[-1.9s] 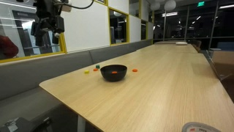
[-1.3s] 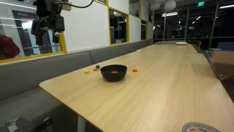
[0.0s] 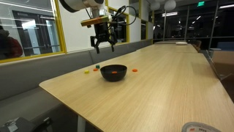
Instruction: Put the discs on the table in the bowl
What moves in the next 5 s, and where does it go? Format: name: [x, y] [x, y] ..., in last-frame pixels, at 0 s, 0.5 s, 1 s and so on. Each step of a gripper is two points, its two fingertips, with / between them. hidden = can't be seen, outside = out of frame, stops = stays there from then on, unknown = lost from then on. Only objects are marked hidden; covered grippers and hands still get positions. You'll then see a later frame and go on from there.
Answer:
gripper: [113, 52]/[99, 54] [110, 51]/[97, 51] [112, 57]/[100, 58] [118, 59]/[106, 60] [121, 59]/[109, 61] [122, 61]/[111, 62] [122, 64]/[111, 65] [118, 68]/[107, 68] [115, 70]/[105, 70] stops

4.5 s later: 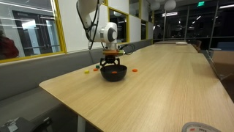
gripper: [115, 71]/[104, 71] [115, 71]/[104, 71] [113, 72]/[102, 72] [113, 72]/[102, 73] [115, 72]/[104, 73] [115, 71]/[104, 72] [115, 71]/[104, 72] [115, 71]/[104, 73] [113, 71]/[108, 72] [112, 66]/[107, 66] [110, 59]/[105, 60]

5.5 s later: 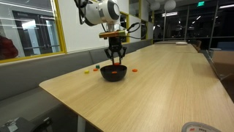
gripper: [120, 64]/[114, 65] [124, 63]/[111, 64] [109, 57]/[97, 58] [100, 59]/[88, 61] [103, 63]/[92, 65] [106, 63]/[95, 64] [104, 66]/[93, 67] [101, 68]/[91, 69] [101, 68]/[91, 70] [101, 69]/[91, 70] [101, 69]/[94, 70]

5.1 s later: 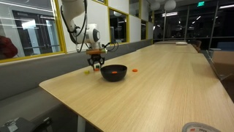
orange disc: [97, 69] [99, 66] [106, 55] [113, 55] [112, 62] hidden hidden hidden hidden hidden hidden
gripper: [101, 69]/[94, 70] [101, 67]/[96, 67] [110, 53]/[105, 54] [118, 56]/[112, 56] [116, 64]/[110, 64] [120, 60]/[107, 59] [115, 51]/[103, 52] [113, 56]/[102, 56] [114, 56]/[103, 57] [113, 58]/[103, 59] [113, 62]/[103, 63]

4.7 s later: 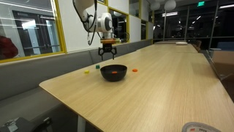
yellow disc: hidden hidden hidden hidden hidden hidden hidden hidden [112, 58] [113, 63] hidden
gripper: [113, 59]/[103, 60] [113, 63]/[103, 64] [112, 64]/[102, 65] [110, 67]/[101, 67] [110, 68]/[100, 69] [109, 68]/[102, 69] [108, 68]/[104, 68] [110, 59]/[105, 59] [114, 55]/[109, 56] [118, 63]/[112, 63] [120, 70]/[112, 69]

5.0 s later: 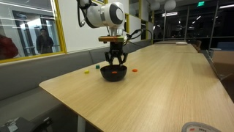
gripper: [120, 70]/[112, 69] [124, 66]/[111, 65] [133, 55]/[120, 55] [146, 49]/[133, 49] [148, 54]/[136, 53] [147, 59]/[136, 58] [143, 63]/[132, 62] [141, 67]/[130, 66] [142, 69]/[131, 67] [142, 71]/[131, 69] [142, 72]/[134, 71]

